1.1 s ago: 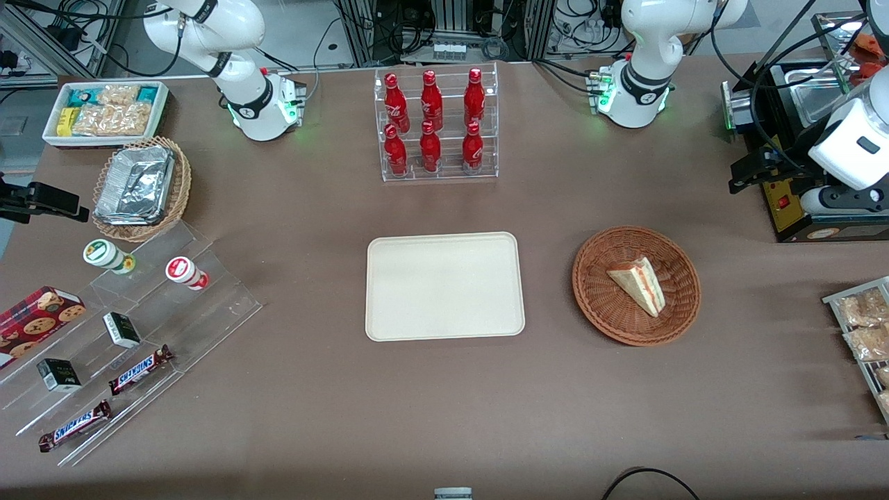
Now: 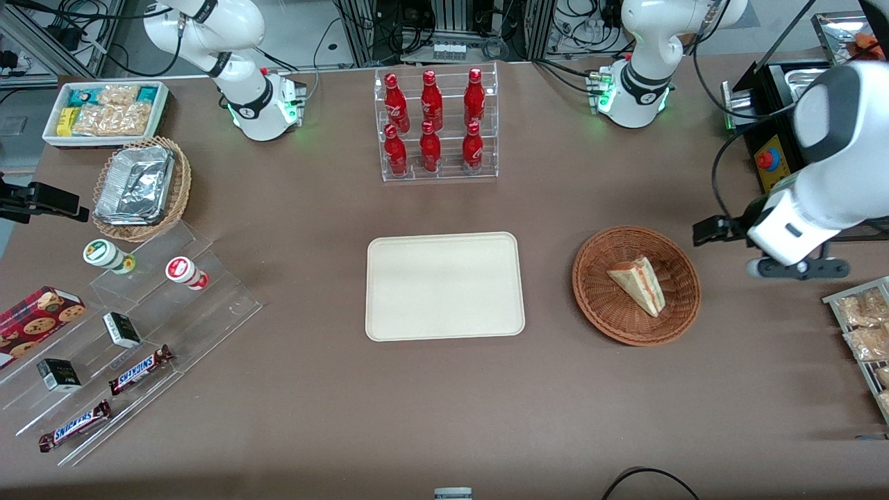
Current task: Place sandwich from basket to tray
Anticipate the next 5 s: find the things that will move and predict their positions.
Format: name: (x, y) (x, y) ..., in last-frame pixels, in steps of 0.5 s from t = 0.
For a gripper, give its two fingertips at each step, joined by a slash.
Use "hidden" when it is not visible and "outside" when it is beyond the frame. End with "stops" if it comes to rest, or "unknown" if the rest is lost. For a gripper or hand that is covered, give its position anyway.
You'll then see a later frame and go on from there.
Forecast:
triangular sandwich: (639, 285) (639, 285) (639, 285) (639, 285) (639, 285) (639, 285) (639, 288) (639, 291) (636, 293) (590, 297) (516, 298)
gripper: (698, 241)/(747, 241) (673, 255)/(717, 255) (634, 268)/(673, 261) (632, 278)/(658, 253) (636, 281)/(660, 254) (628, 284)/(650, 259) (622, 286)/(643, 262) (628, 282)/(638, 272) (630, 281)/(635, 277) (584, 280)/(591, 276) (504, 274)/(511, 272)

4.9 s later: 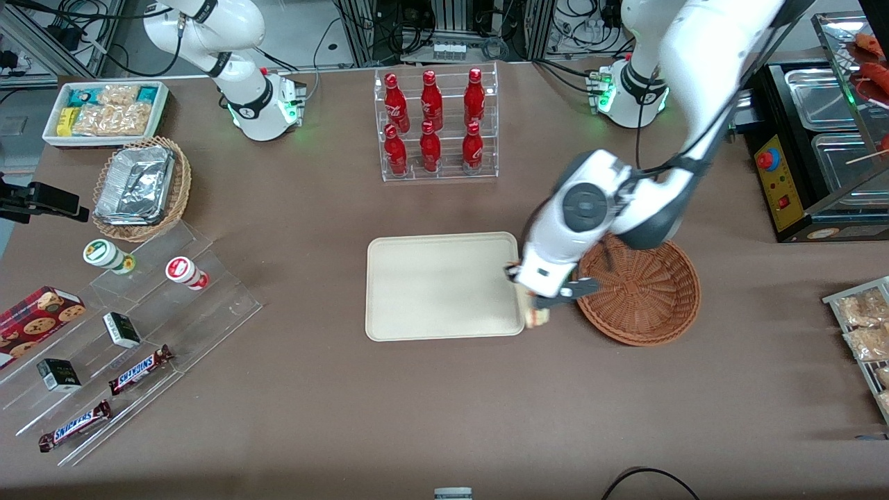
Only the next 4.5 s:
triangular sandwich: (532, 301) (473, 291) (456, 292) (447, 291) stops
gripper: (522, 278)/(530, 276) (464, 266)/(471, 265) (442, 271)/(449, 269) (441, 274)/(448, 272) (434, 276)/(455, 270) (424, 278)/(461, 268) (440, 263)/(482, 255) (506, 286)/(552, 277) (580, 280)/(628, 276) (643, 251)/(695, 252)

